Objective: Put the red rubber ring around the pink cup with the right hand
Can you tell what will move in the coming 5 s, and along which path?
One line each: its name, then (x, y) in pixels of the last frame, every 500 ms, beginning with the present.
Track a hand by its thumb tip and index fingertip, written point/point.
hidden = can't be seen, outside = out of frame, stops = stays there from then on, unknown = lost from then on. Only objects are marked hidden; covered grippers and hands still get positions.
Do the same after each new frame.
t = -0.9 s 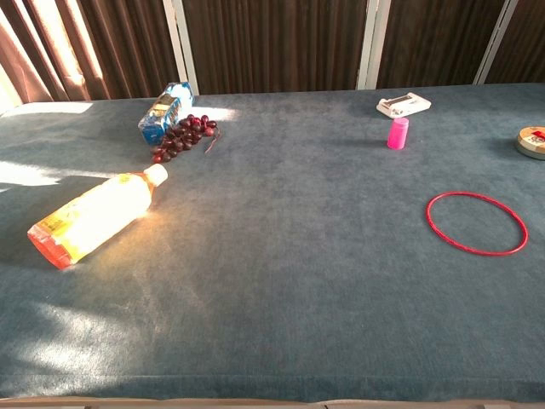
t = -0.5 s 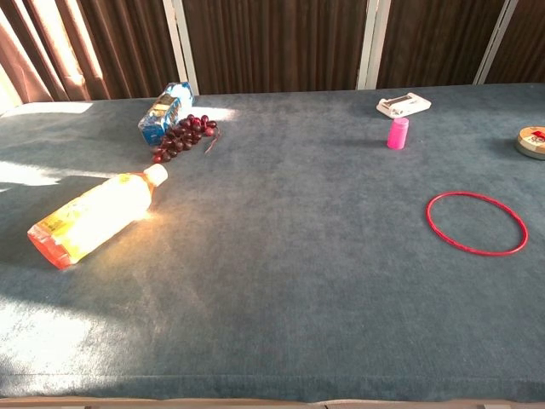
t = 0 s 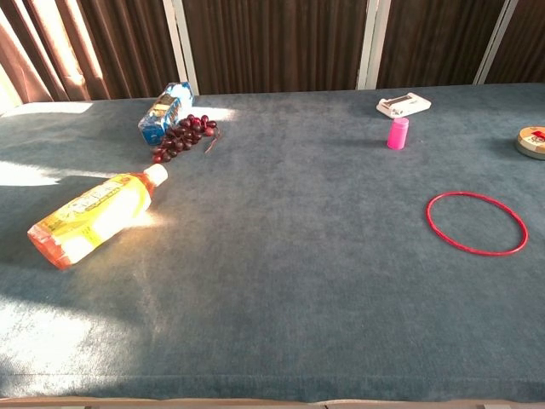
red rubber ring: (477, 223) (477, 223) (477, 223) (477, 223) (477, 223) (478, 224) (489, 220) (495, 204) (485, 141) (463, 85) (435, 91)
right robot hand: outside outside (543, 239)/(531, 222) (534, 251)/(523, 238) (525, 252)/(518, 242) (520, 252)/(517, 246) (522, 249)/(521, 245) (523, 226)/(521, 223) (516, 154)/(514, 150) (489, 94)/(490, 89) (455, 98)/(456, 93)

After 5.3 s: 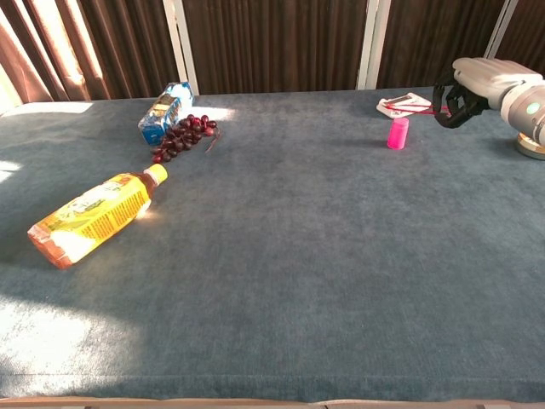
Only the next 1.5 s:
red rubber ring: (418, 109) (405, 125) (405, 135) (403, 145)
right robot hand: (436, 116)/(437, 112) (418, 134)/(418, 129) (417, 147)/(414, 136) (417, 147)/(409, 119)

